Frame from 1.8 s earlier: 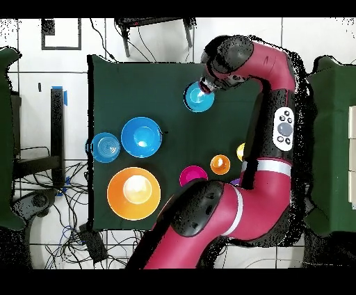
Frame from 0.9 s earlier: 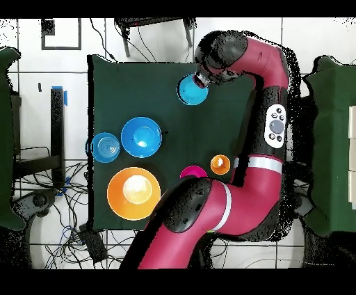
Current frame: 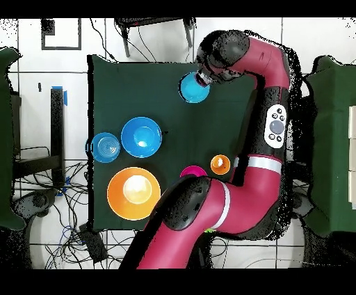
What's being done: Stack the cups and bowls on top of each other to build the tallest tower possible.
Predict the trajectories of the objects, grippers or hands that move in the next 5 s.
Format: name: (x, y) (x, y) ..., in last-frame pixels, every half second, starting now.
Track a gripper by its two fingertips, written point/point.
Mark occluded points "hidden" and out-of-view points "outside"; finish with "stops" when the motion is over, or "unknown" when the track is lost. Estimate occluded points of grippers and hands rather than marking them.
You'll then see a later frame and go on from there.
gripper: (204, 80)/(204, 79) (197, 86)/(204, 79) (193, 86)/(200, 79) (191, 85)/(198, 77) (192, 84)/(199, 77) (195, 82)/(202, 75) (198, 80)/(206, 73) (199, 82)/(206, 75) (204, 74)/(212, 66) (208, 67)/(218, 57) (200, 71)/(211, 64)

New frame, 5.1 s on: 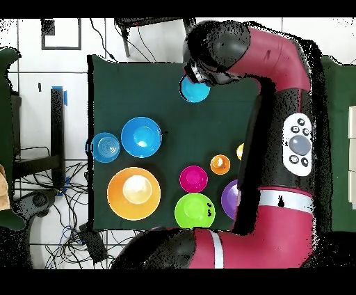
gripper: (197, 76)/(209, 69) (182, 81)/(193, 76) (162, 76)/(174, 72) (148, 69)/(161, 66) (147, 69)/(160, 66) (147, 69)/(160, 67) (147, 68)/(160, 66) (147, 68)/(160, 66) (147, 69)/(160, 67) (146, 68)/(159, 66) (144, 64)/(157, 62)

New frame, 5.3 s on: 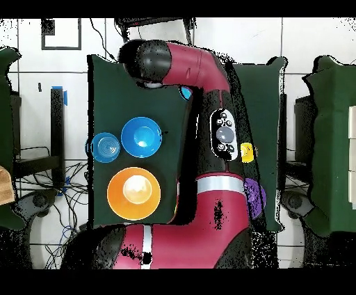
translucent blue cup: (105, 147) (105, 147) (105, 147) (105, 147) (105, 147) (105, 147) (105, 147) (104, 147) (101, 148) (99, 148) (98, 148)
medium blue bowl: (141, 137) (141, 137) (141, 137) (141, 137) (141, 137) (144, 137) (143, 144) (139, 148) (135, 150) stops
gripper: (142, 67)/(154, 66) (135, 80)/(147, 79) (128, 96)/(139, 94) (124, 111)/(135, 109) (121, 114)/(132, 113) (121, 118)/(131, 117) (135, 120)/(145, 118) (153, 128)/(163, 126) (144, 131)/(154, 129) (127, 128)/(137, 126) (118, 115)/(128, 113)

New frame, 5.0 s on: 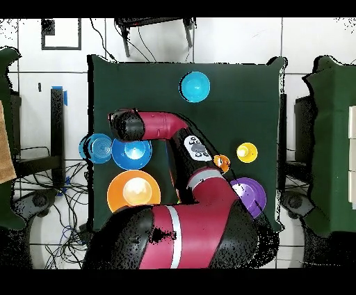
gripper: (118, 116)/(129, 114) (113, 109)/(123, 107) (104, 114)/(115, 111) (99, 116)/(110, 113) (97, 121)/(108, 117) (99, 130)/(109, 126) (103, 141)/(113, 136) (107, 141)/(116, 136) (107, 142)/(116, 136) (105, 142)/(115, 137) (102, 147)/(111, 141)

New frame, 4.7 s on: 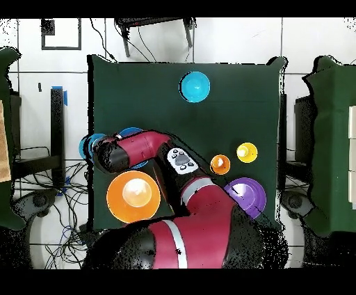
medium blue bowl: (132, 147) (132, 144) (132, 147) (137, 150) stops
gripper: (104, 144)/(113, 138) (103, 147)/(111, 141) (105, 141)/(114, 135) (109, 131)/(118, 125) (110, 128)/(119, 122) (110, 129)/(118, 123) (109, 133)/(117, 127) (110, 141)/(119, 135) stops

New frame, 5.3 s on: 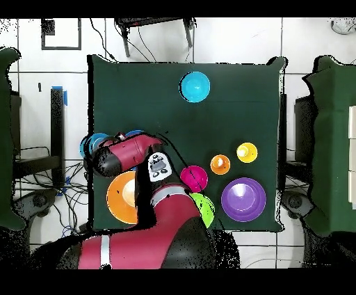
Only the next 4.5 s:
translucent blue cup: (99, 148) (100, 147) (100, 147) (102, 148) (103, 150) (102, 146) (101, 126) (98, 105) (101, 84) (121, 60)
gripper: (112, 142)/(121, 136) (113, 144)/(121, 138) (113, 146)/(121, 140) (117, 144)/(119, 143) (116, 141)/(116, 141) (114, 136)/(114, 136) (114, 118)/(114, 118) (111, 101)/(111, 101) (117, 79)/(117, 79) (142, 54)/(142, 54)

